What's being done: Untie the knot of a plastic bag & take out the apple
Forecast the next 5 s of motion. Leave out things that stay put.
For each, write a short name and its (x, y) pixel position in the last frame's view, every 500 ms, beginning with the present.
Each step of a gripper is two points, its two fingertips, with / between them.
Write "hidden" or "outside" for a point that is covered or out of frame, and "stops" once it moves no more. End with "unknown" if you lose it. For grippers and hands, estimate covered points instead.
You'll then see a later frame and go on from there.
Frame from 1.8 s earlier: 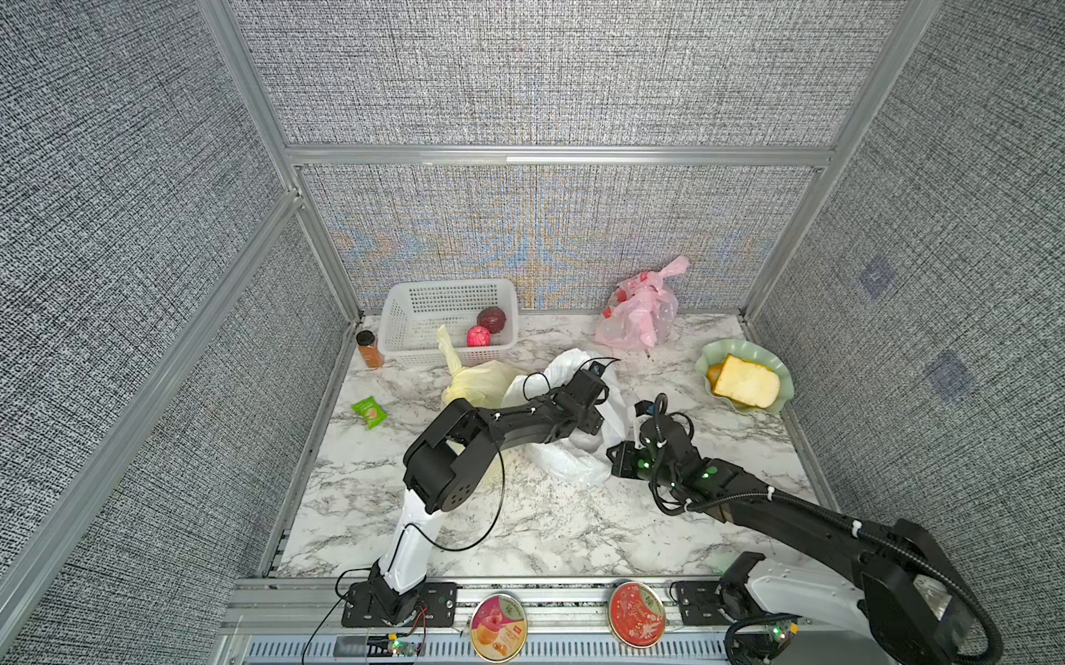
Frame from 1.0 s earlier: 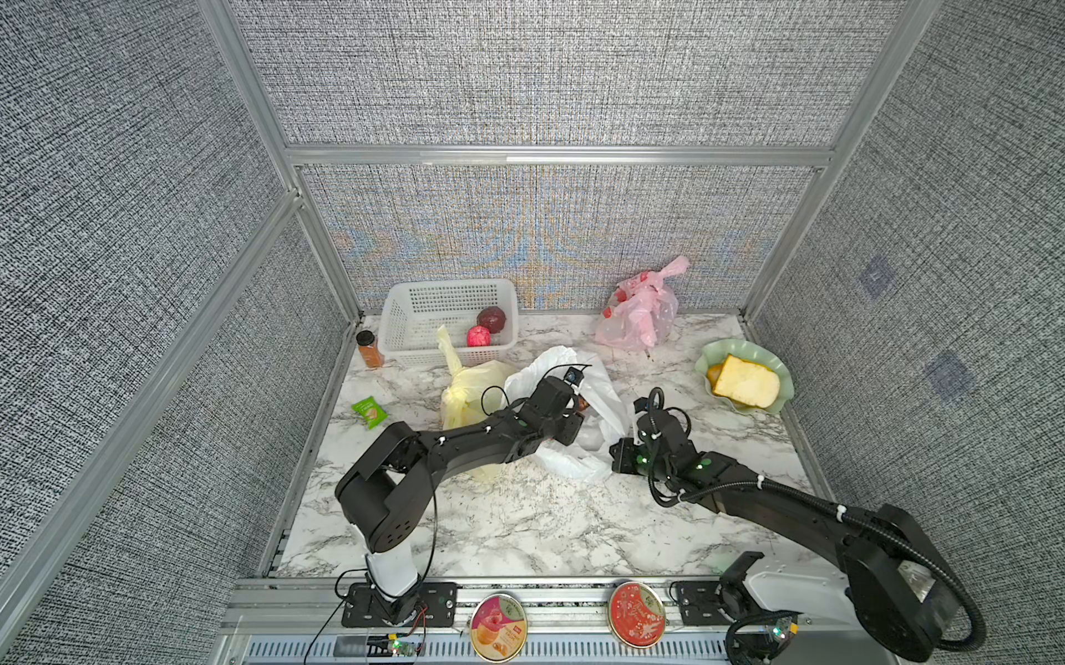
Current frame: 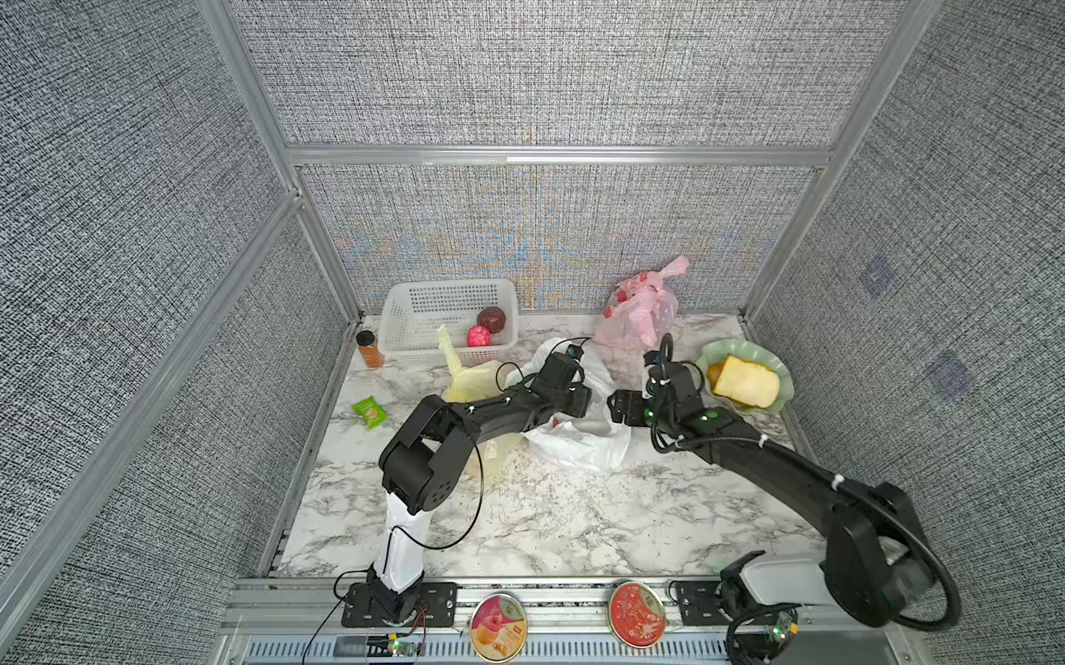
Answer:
white plastic bag: (574, 409) (571, 443) (566, 459) (563, 464) (570, 458) (568, 453) (566, 449) (565, 446) stops
bright red apple: (553, 422) (549, 454) (544, 468) (541, 471) (545, 460) hidden hidden hidden hidden hidden hidden
left gripper: (587, 394)/(581, 414) (580, 428)/(572, 451) (577, 441)/(567, 465) (581, 442)/(571, 465) (593, 438)/(583, 461) (601, 431)/(593, 453) (594, 431)/(585, 454) (592, 429)/(582, 456) (591, 427)/(579, 456) (588, 425)/(577, 453) (574, 417)/(575, 444)
right gripper: (607, 401)/(609, 407) (606, 430)/(608, 436) (593, 443)/(596, 450) (590, 450)/(593, 457) (605, 456)/(607, 463) (607, 453)/(609, 460) (610, 451)/(612, 457) (607, 448)/(609, 455) (606, 448)/(608, 455) (607, 450)/(609, 457) (606, 437)/(608, 444)

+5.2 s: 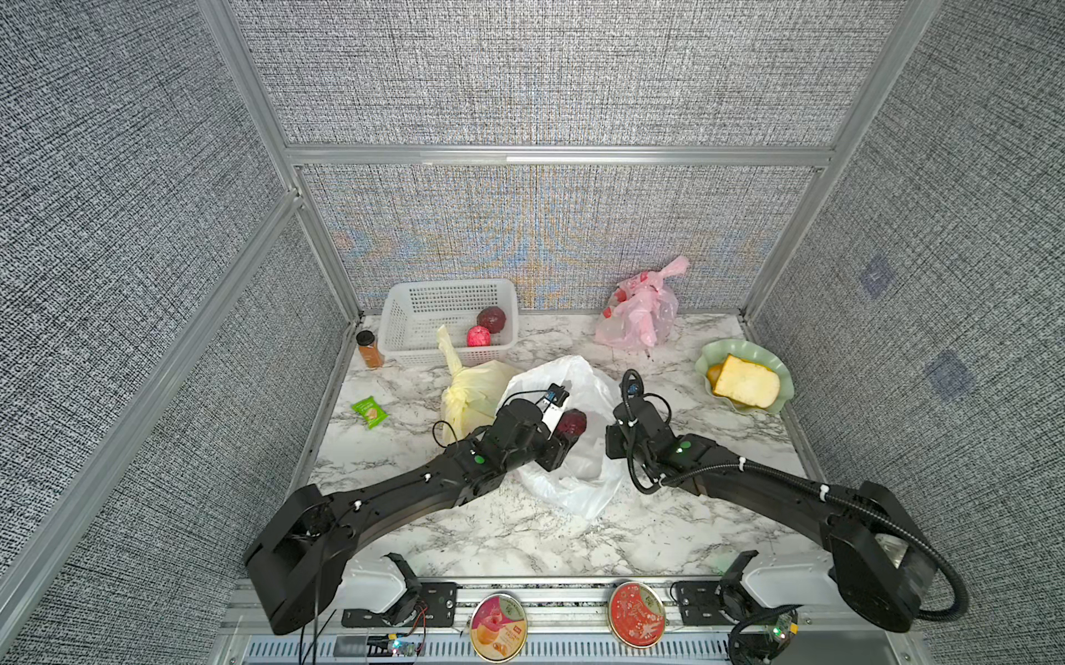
dark red apple: (571, 426) (549, 381) (502, 337) (467, 329) (458, 334) hidden (439, 332) stops
left gripper: (567, 414)/(574, 441) (544, 371)/(553, 396) (497, 327)/(509, 350) (470, 311)/(477, 333) (472, 303)/(476, 326) (497, 341)/(502, 362) (553, 438)/(564, 448) (558, 486)/(565, 497) (573, 444)/(580, 455) (575, 453)/(572, 473) (580, 460)/(573, 480)
right gripper: (606, 431)/(607, 437) (606, 431)/(607, 437) (609, 434)/(611, 440) (615, 436)/(617, 443) (616, 426)/(617, 433) (614, 413)/(616, 421) (613, 439)/(617, 450) (592, 455)/(599, 463) (590, 449)/(593, 456) (597, 472)/(599, 479) (596, 476)/(598, 483)

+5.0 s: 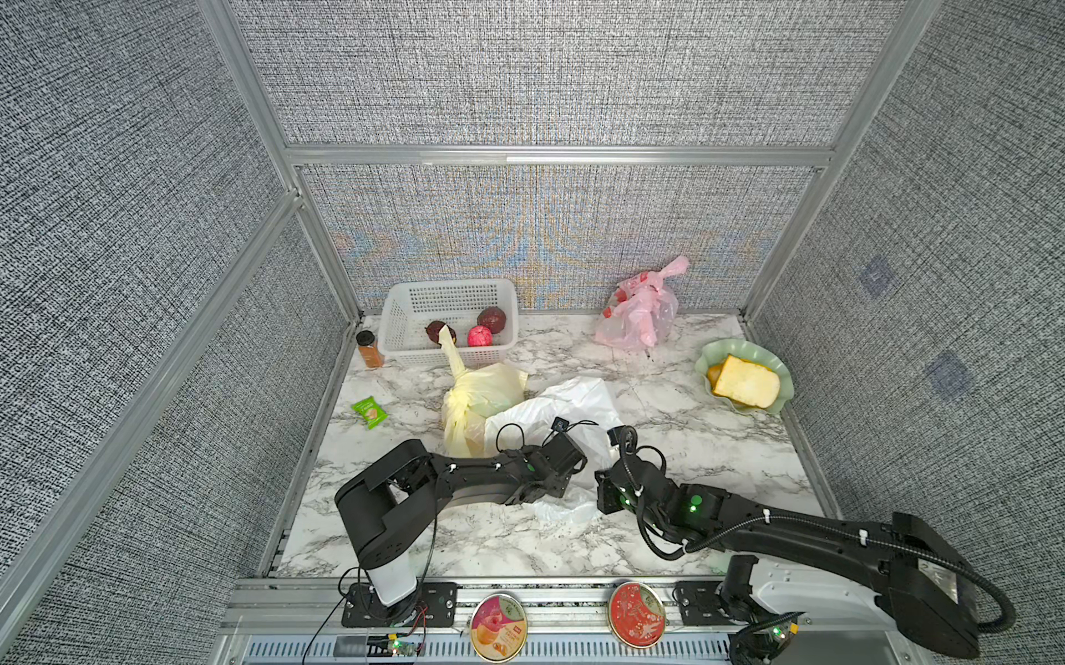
white plastic bag: (557, 447) (571, 436) (580, 445) (581, 447) (579, 447) (578, 448) (581, 452) (580, 451) (576, 448) (582, 445) (604, 443)
bright red apple: hidden (572, 436) (579, 465) (582, 472) (584, 473) (589, 477) (592, 483) (587, 487) (587, 492) (589, 488) (593, 467)
left gripper: (581, 462)/(572, 482) (571, 427)/(581, 449) (576, 455)/(589, 479) (579, 462)/(592, 485) (581, 463)/(593, 485) (585, 467)/(597, 488) (586, 472)/(596, 492) (578, 475)/(589, 490) (584, 482)/(592, 500) (588, 480)/(596, 500) (590, 458)/(600, 480)
right gripper: (596, 475)/(597, 482) (606, 482)/(607, 489) (627, 471)/(628, 478) (628, 467)/(629, 474) (623, 465)/(625, 472) (621, 464)/(622, 470) (621, 464)/(622, 470) (621, 464)/(623, 470) (622, 464)/(623, 470) (629, 463)/(630, 469) (648, 459)/(649, 466)

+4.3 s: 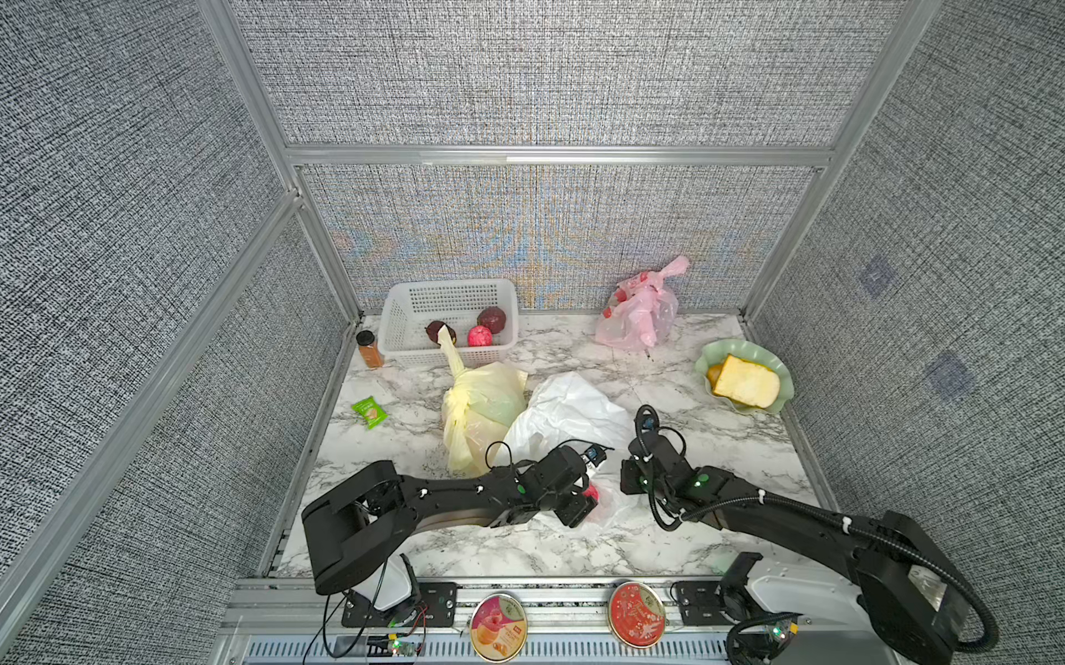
white plastic bag: (574, 446) (597, 443) (620, 441) (642, 439) (712, 448) (744, 461) (743, 467) (735, 471) (727, 475) (743, 474) (753, 473)
bright red apple: (587, 495) (591, 474) (595, 452) (599, 431) (572, 385) (542, 360) (509, 339) (476, 318) (443, 297) (431, 338) (423, 325)
left gripper: (587, 487)/(594, 507) (590, 465)/(598, 487) (592, 443)/(603, 466) (594, 421)/(607, 446) (564, 375)/(583, 400) (533, 351)/(555, 374) (503, 332)/(523, 352) (473, 312)/(491, 330) (442, 292)/(459, 309) (439, 294)/(452, 307) (435, 321)/(444, 343)
right gripper: (622, 464)/(624, 470) (641, 461)/(643, 467) (660, 457)/(662, 464) (679, 454)/(681, 461) (740, 466)/(742, 473) (738, 469)/(739, 475) (686, 449)/(688, 460) (627, 425)/(629, 440) (568, 401)/(569, 420) (520, 387)/(523, 410) (487, 388)/(492, 403)

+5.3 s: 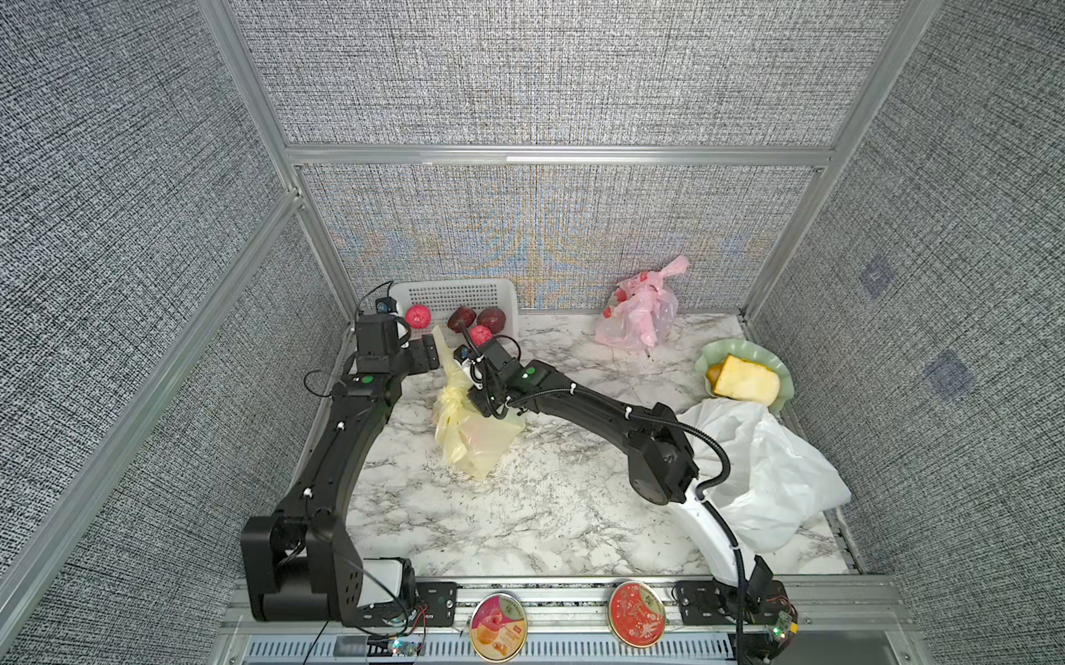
yellow plastic bag: (476, 419) (502, 430) (520, 437) (525, 441) (532, 446) (536, 450) (545, 466) (543, 465) (545, 465) (538, 466) (528, 471)
left gripper: (433, 337)/(439, 364) (472, 391)/(474, 406) (503, 426)/(501, 432) (508, 416)/(507, 422) (507, 418)/(505, 423) (501, 426)/(500, 431) (508, 439)/(506, 445) (531, 429)/(527, 437) (550, 431)/(544, 440) stops
right gripper: (468, 389)/(473, 399) (505, 404)/(509, 412) (532, 412)/(535, 418) (529, 399)/(534, 405) (539, 392)/(544, 398) (577, 404)/(580, 411) (602, 430)/(605, 437) (588, 420)/(593, 428) (585, 405)/(590, 413) (578, 420)/(583, 427) (563, 442)/(568, 449)

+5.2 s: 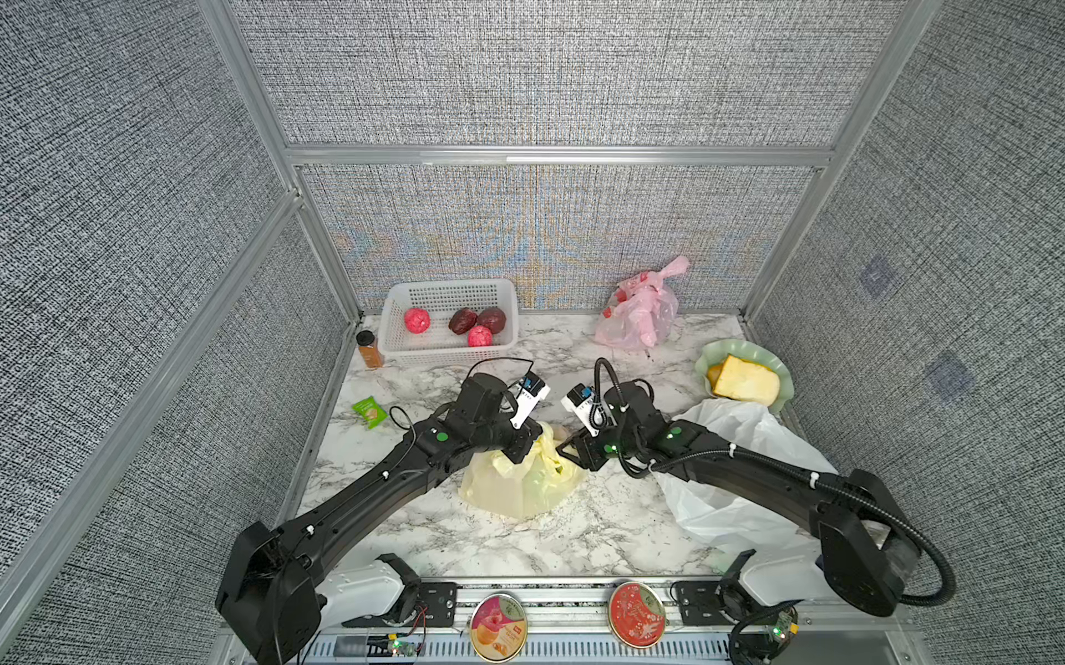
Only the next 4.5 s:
yellow plastic bag: (524, 472) (532, 465) (549, 455) (560, 415) (568, 396) (569, 401) (559, 417) (552, 425) (550, 416) (548, 408)
left gripper: (543, 429)/(536, 439) (527, 415)/(522, 427) (517, 410)/(513, 420) (516, 399)/(511, 408) (505, 423)/(521, 417) (535, 407)/(541, 408) (544, 420)/(540, 428) (539, 430)/(536, 437) (546, 400)/(543, 408) (553, 361)/(550, 371)
right gripper: (557, 447)/(562, 454) (594, 432)/(597, 438) (618, 421)/(621, 428) (620, 363)/(623, 371) (616, 361)/(621, 378) (593, 387)/(600, 406) (580, 393)/(584, 406) (575, 396)/(579, 405) (569, 397)/(574, 407) (564, 392)/(571, 403)

